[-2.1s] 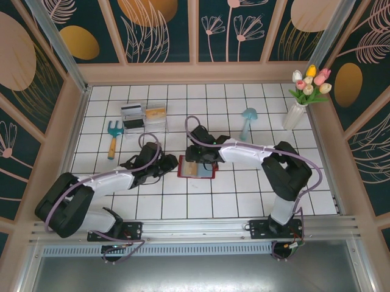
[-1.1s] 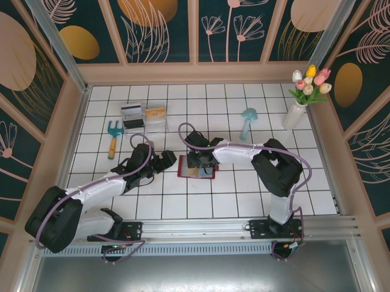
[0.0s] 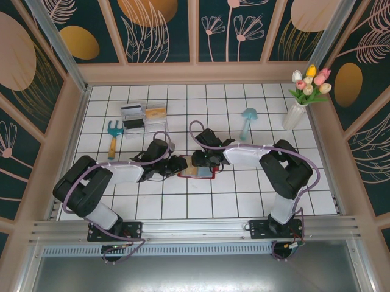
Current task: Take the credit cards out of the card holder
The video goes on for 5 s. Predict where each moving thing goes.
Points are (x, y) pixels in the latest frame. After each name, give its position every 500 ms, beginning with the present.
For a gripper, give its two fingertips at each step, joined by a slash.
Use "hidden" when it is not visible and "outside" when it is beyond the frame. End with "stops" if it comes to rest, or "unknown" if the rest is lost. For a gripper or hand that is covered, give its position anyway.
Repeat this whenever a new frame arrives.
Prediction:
gold credit card: (190, 167) (190, 167) (190, 167) (190, 167) (190, 167) (191, 166) (194, 165) (197, 164) (200, 165) (203, 166) (204, 167)
robot's left gripper: (184, 168)/(188, 166) (184, 168)/(188, 166) (183, 168)/(187, 167) (182, 168)/(184, 167) (181, 168)/(185, 167) (185, 169)/(188, 168) (189, 167)/(192, 165) (195, 165)/(199, 163) (201, 166)/(206, 164) (181, 152)/(198, 150) (175, 151)/(192, 146)
robot's right gripper: (195, 162)/(204, 162) (195, 162)/(204, 162) (195, 162)/(204, 162) (195, 162)/(204, 162) (196, 162)/(204, 162) (196, 162)/(204, 162) (198, 151)/(206, 152) (208, 144)/(219, 147) (211, 143)/(223, 147) (211, 144)/(226, 150) (201, 152)/(217, 158)

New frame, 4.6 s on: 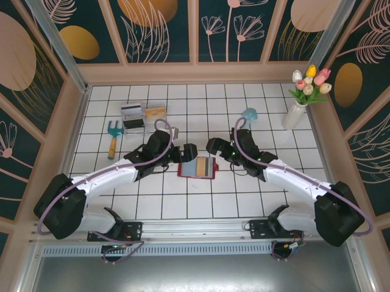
red card holder: (197, 167) (197, 167) (198, 167) (201, 167) (203, 167) stops
gold credit card: (204, 167) (204, 167) (205, 167) (208, 167) (210, 167) stops
robot's left gripper: (178, 152)/(195, 150) (173, 150)/(190, 145) (164, 157)/(178, 148) (183, 154)/(191, 149) (197, 162)/(200, 161) (204, 163)/(205, 163) (205, 166)/(206, 166) (204, 166)/(209, 164) (205, 166)/(209, 165) stops
robot's right gripper: (210, 145)/(227, 152) (199, 153)/(214, 159) (194, 156)/(206, 161) (202, 158)/(211, 162) (207, 156)/(213, 160) (212, 162)/(217, 164) stops

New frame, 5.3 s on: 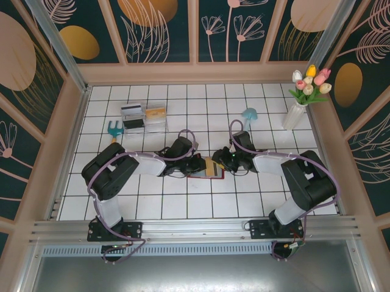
gold credit card: (211, 167) (207, 167) (206, 167) (207, 166) (197, 155) (185, 141) (177, 133) hidden (158, 114) stops
robot's left gripper: (206, 167)/(206, 167) (201, 167)/(202, 167) (201, 167)/(202, 167) (202, 167)/(204, 166) (204, 167)/(205, 167) (193, 157)/(193, 157) (168, 127)/(168, 127) (159, 117)/(159, 117) (156, 116)/(156, 115) (156, 118)/(156, 118) (154, 113)/(154, 113)
robot's right gripper: (213, 160)/(218, 163) (214, 160)/(219, 164) (211, 163)/(215, 165) (209, 162)/(213, 164) (208, 162)/(212, 164) (214, 148)/(221, 152) (218, 139)/(226, 144) (220, 142)/(228, 147) (225, 141)/(233, 147) (226, 141)/(234, 146) (224, 141)/(237, 150)

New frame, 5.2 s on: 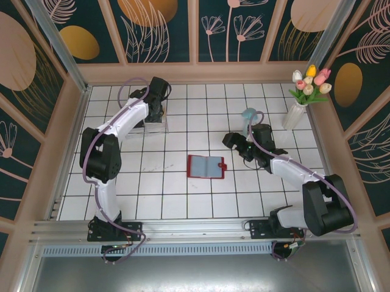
robot's left gripper: (153, 113)/(153, 113) (156, 113)/(156, 112) (156, 114)/(156, 114) (153, 114)/(153, 113) (155, 115)/(155, 113) (153, 112)/(153, 108) (148, 110)/(149, 104) (139, 114)/(145, 105) (147, 116)/(160, 106) (154, 114)/(168, 105) (156, 108)/(170, 100)
robot's right gripper: (225, 140)/(237, 149) (225, 140)/(238, 149) (227, 141)/(239, 150) (226, 142)/(239, 151) (227, 143)/(239, 152) (227, 143)/(239, 152) (227, 143)/(239, 152) (226, 144)/(238, 153) (218, 143)/(231, 152) stops

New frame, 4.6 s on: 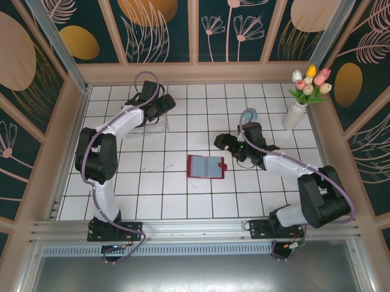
robot's left gripper: (155, 113)/(169, 104) (156, 109)/(170, 101) (149, 115)/(166, 105) (145, 144)/(161, 134) (145, 147)/(160, 137) (144, 148)/(160, 138) (157, 147)/(168, 138) (175, 155)/(185, 149) (183, 162)/(191, 159) (189, 167)/(194, 165) (196, 162)/(197, 162)
robot's right gripper: (216, 143)/(229, 151) (216, 142)/(229, 150) (206, 144)/(221, 150) (195, 161)/(208, 162) (195, 167)/(209, 167) (200, 167)/(210, 167) (203, 166)/(210, 167) (207, 167)/(212, 168) stops

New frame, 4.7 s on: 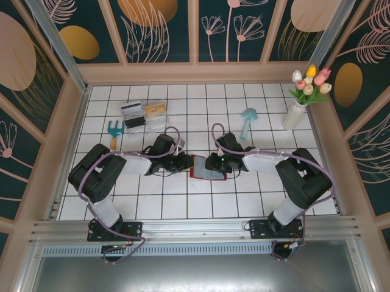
red card holder: (208, 167) (205, 162) (201, 158) (195, 160) (197, 160) (199, 161) (200, 161) (201, 161) (202, 161) (202, 161) (197, 161)
robot's left gripper: (193, 166)/(195, 165) (195, 162)/(195, 162) (188, 154)/(188, 153) (184, 154)/(184, 154) (188, 154)/(189, 154) (191, 156)/(192, 156) (191, 156)/(191, 156) (190, 156)/(192, 156) (193, 155)/(195, 155) (192, 156)/(193, 156) (185, 153)/(192, 152)
robot's right gripper: (207, 166)/(211, 167) (208, 160)/(213, 162) (208, 151)/(216, 154) (202, 154)/(207, 156) (199, 156)/(205, 158) (199, 155)/(204, 157) (199, 147)/(204, 149) (200, 149)/(205, 151) (201, 157)/(207, 159) (204, 156)/(209, 158) (215, 147)/(220, 150)

